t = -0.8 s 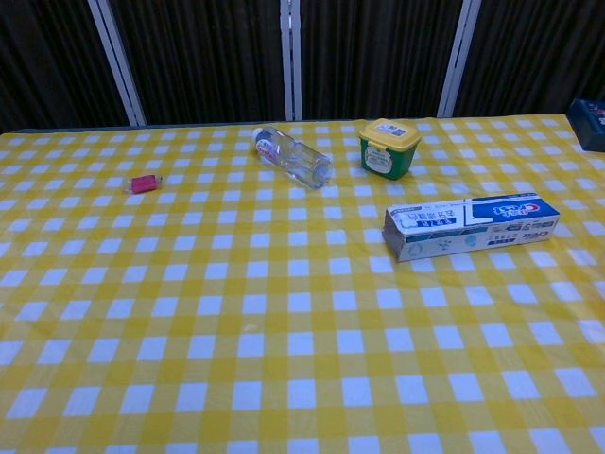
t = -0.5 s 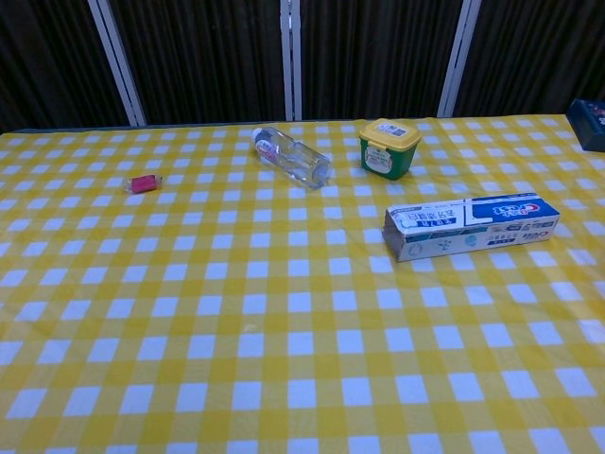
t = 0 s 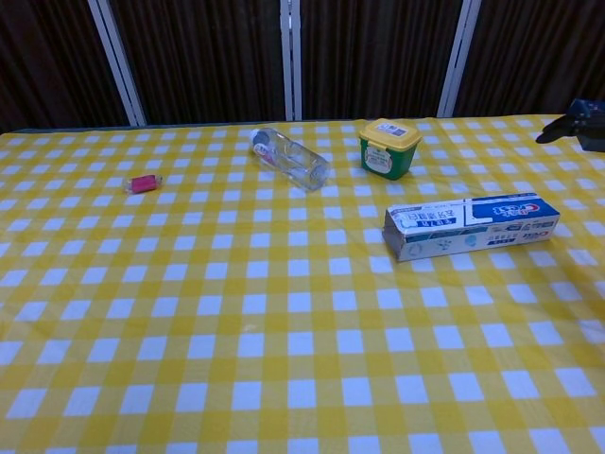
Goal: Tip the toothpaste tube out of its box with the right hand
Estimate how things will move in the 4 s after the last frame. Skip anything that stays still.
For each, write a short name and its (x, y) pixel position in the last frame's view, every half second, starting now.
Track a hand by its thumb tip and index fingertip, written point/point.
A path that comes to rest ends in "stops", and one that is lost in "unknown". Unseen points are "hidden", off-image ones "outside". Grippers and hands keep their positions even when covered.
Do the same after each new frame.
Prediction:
blue and white toothpaste box: (470, 226) (470, 226) (470, 219) (470, 171) (462, 64) (455, 4) (471, 66) (470, 194) (452, 257)
toothpaste tube: hidden hidden hidden hidden hidden (340, 144) (285, 199) (310, 182) (308, 184)
clear plastic bottle: (290, 158) (290, 158) (289, 159) (289, 159) (289, 159) (289, 159) (295, 154) (305, 148) (305, 148)
five-fingered robot hand: (603, 184)/(536, 141) (543, 209)/(492, 175) (493, 222)/(458, 194) (494, 172)/(459, 139) (502, 106)/(458, 68) outside outside (522, 178)/(464, 120) (523, 220)/(444, 127)

